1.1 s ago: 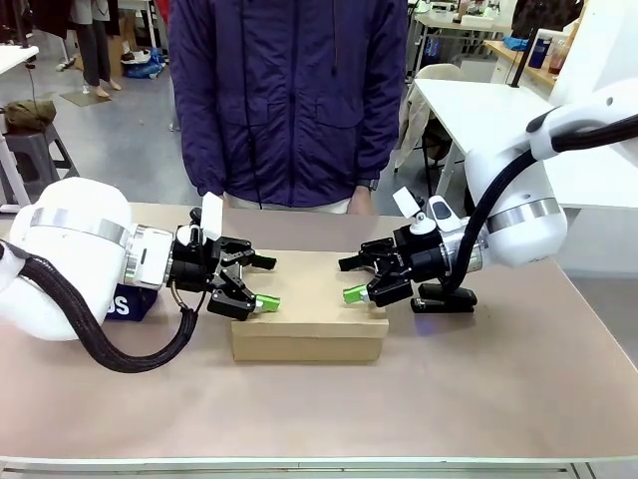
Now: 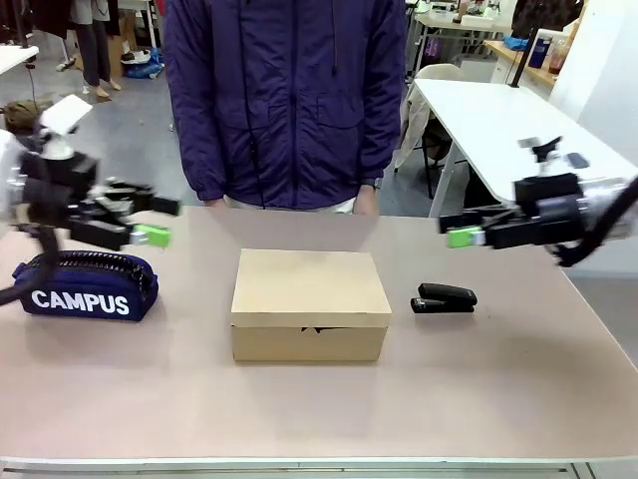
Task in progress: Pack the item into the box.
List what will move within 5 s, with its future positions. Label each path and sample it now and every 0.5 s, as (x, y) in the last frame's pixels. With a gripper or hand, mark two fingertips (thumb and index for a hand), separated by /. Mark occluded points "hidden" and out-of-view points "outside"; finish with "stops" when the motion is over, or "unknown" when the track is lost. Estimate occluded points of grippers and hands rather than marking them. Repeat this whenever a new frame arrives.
brown cardboard box: (310, 305) (310, 305) (310, 305) (310, 305) (310, 305) (310, 305) (309, 300) (306, 290) (304, 281) (306, 276) (311, 274)
hand on the left: (230, 223)/(223, 235) (238, 222)/(231, 235) (254, 220)/(247, 232) (256, 219)/(249, 231) (257, 183)/(251, 193) (247, 206)/(237, 239) (237, 244)/(228, 288) (233, 257)/(232, 292) (230, 269)/(236, 297) (241, 251)/(245, 268) (257, 221)/(255, 229)
hand on the right: (352, 220)/(360, 233) (357, 221)/(364, 234) (371, 222)/(378, 235) (375, 223)/(382, 235) (375, 187)/(380, 197) (383, 222)/(389, 247) (377, 247)/(385, 283) (359, 226)/(368, 259) (340, 205)/(350, 234) (342, 214)/(358, 237) (355, 238)/(379, 254)
robot's left gripper: (168, 239)/(179, 208) (5, 263)/(22, 257) outside outside stops
robot's right gripper: (440, 227)/(451, 236) (581, 270)/(596, 262) (584, 305)/(598, 292) (586, 300)/(601, 288) stops

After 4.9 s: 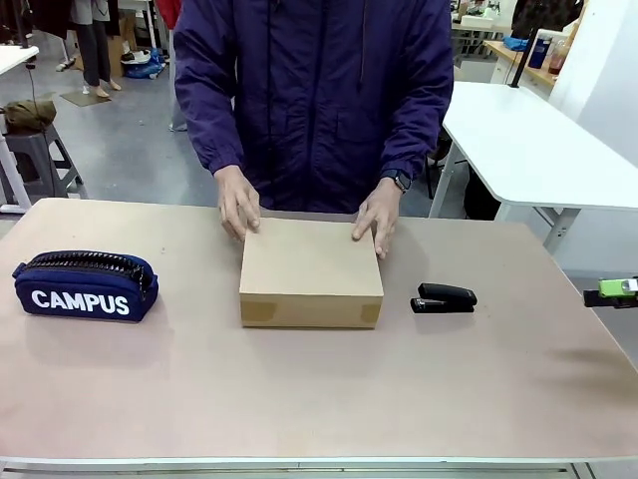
hand on the left: (257, 221)/(255, 229) (256, 221)/(255, 231) (258, 226)/(251, 234) (259, 228)/(245, 233) (255, 213)/(246, 220) (245, 214)/(238, 225) (238, 219)/(230, 231) (242, 220)/(234, 232) (251, 220)/(243, 232) (256, 220)/(248, 232) (256, 220)/(248, 232)
hand on the right: (355, 237)/(379, 253) (353, 238)/(378, 254) (352, 242)/(377, 256) (349, 235)/(370, 246) (338, 215)/(350, 223) (345, 212)/(352, 223) (352, 217)/(359, 230) (355, 218)/(362, 231) (359, 220)/(366, 233) stops

